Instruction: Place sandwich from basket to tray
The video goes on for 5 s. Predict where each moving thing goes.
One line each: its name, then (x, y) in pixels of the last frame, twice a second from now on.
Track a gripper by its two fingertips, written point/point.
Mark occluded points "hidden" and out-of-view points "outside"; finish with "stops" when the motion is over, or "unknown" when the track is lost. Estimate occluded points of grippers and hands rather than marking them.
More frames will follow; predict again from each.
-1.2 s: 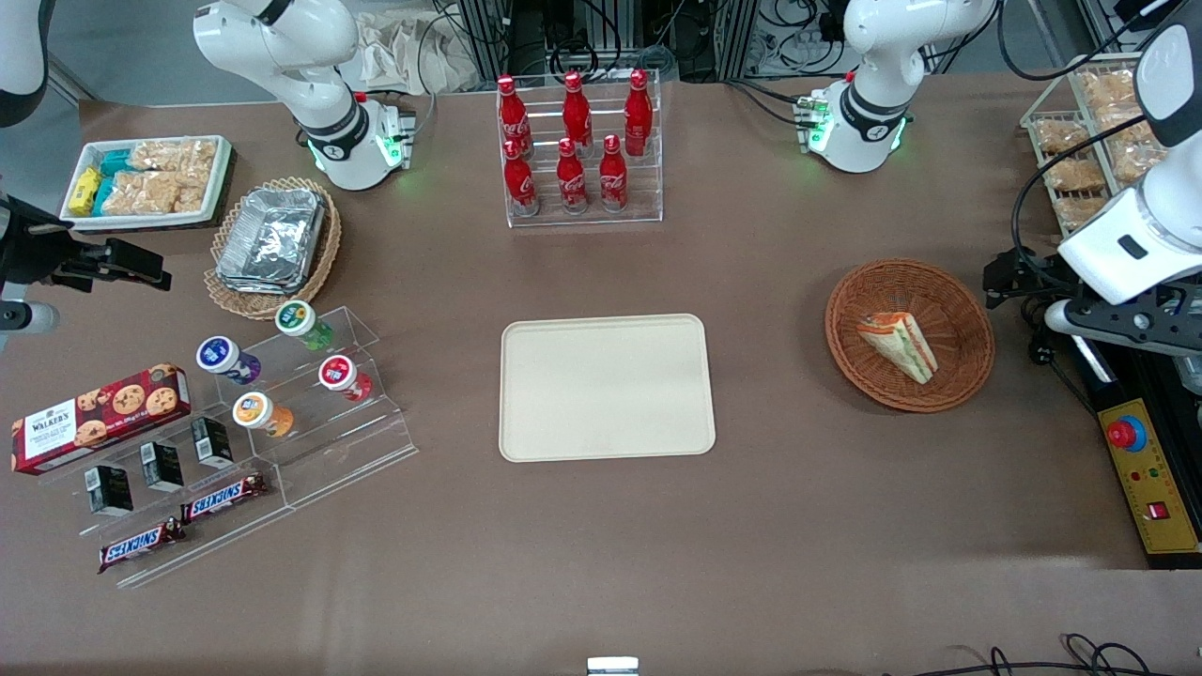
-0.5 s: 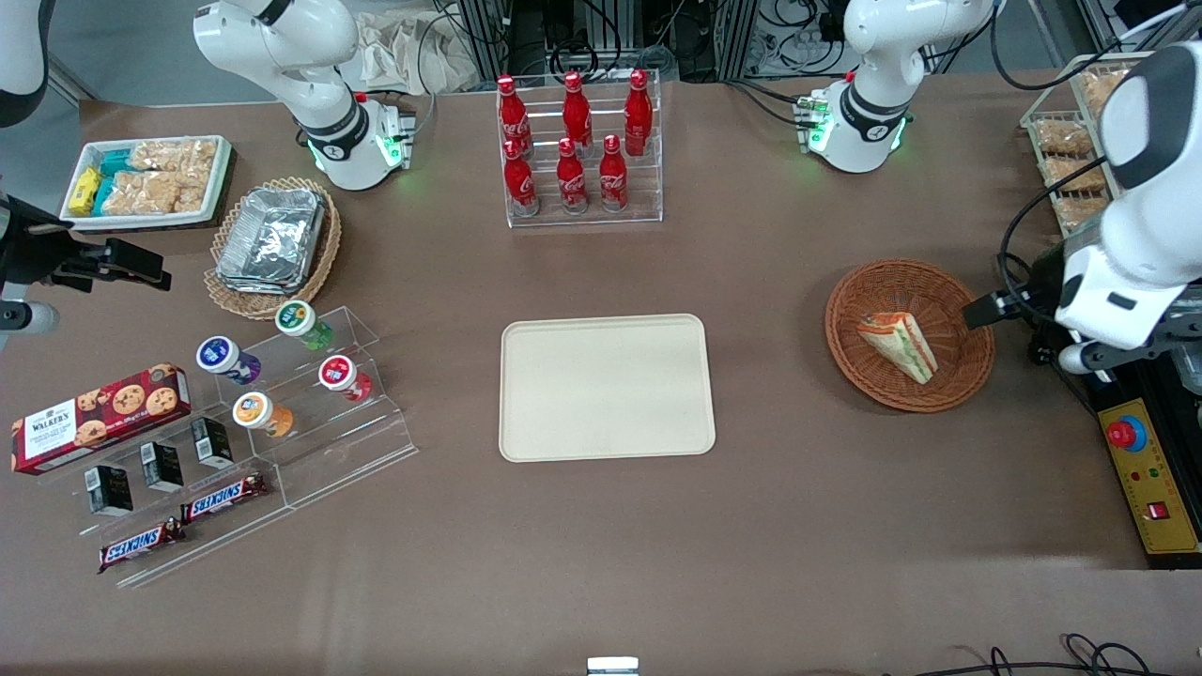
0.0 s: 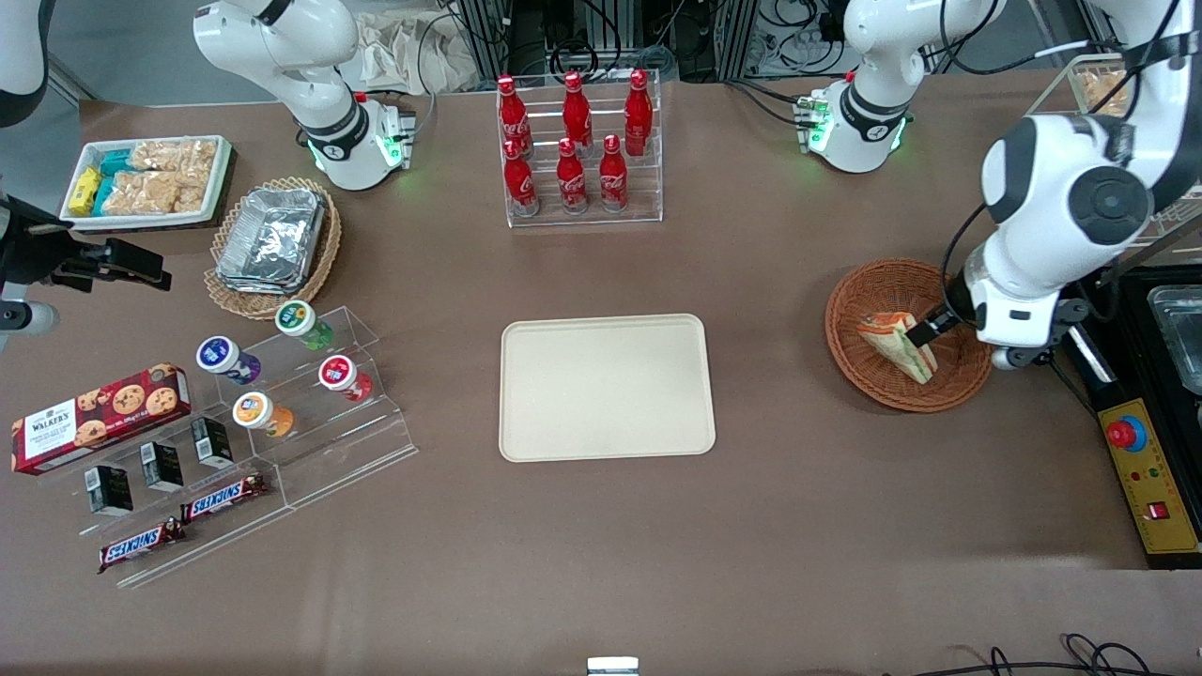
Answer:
wrapped triangular sandwich: (900, 346) (900, 346) (900, 346) (914, 344) (933, 342) (892, 346) (782, 363) (713, 390) (689, 407) stops
gripper: (915, 339)/(957, 304) (892, 341)/(923, 304) (880, 352)/(906, 317) (889, 348)/(901, 334) (924, 338)/(932, 329) (906, 328)/(918, 321) (766, 326)/(780, 324) (674, 375)/(686, 375) (676, 391)/(687, 391) (659, 387)/(694, 384) (663, 398)/(715, 392)

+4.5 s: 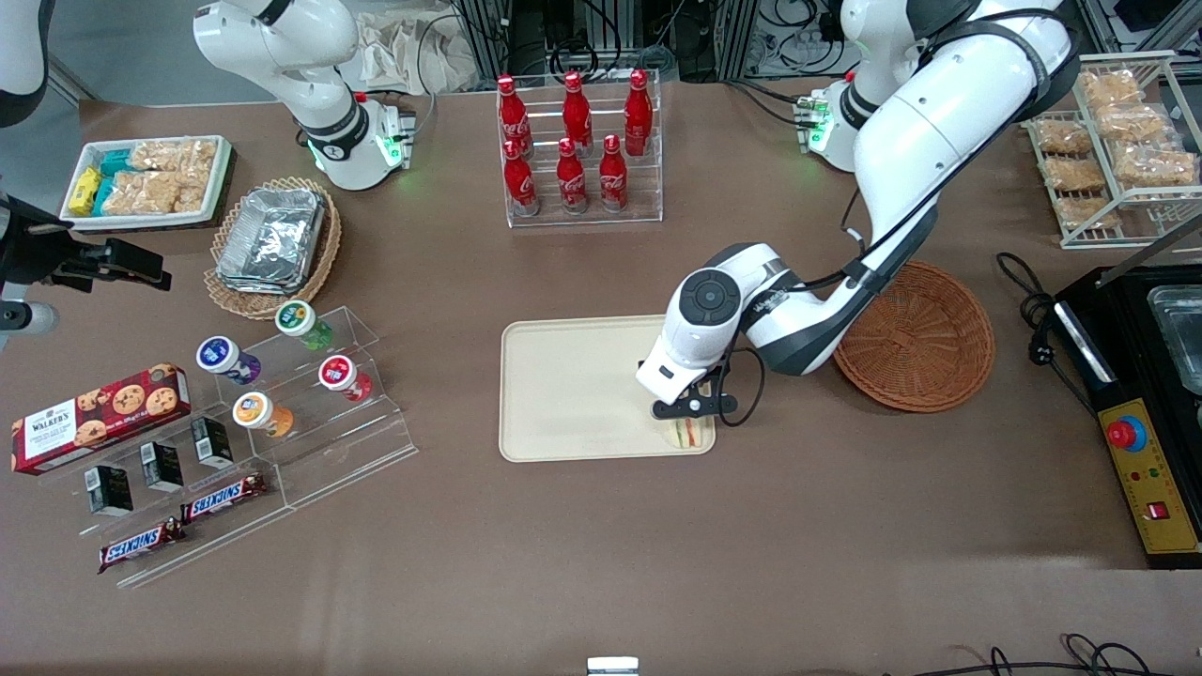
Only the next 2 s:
gripper: (658, 387)/(694, 384) (664, 399)/(717, 392) (724, 404)/(786, 387) (844, 368)/(914, 357) (988, 336)/(1066, 337)

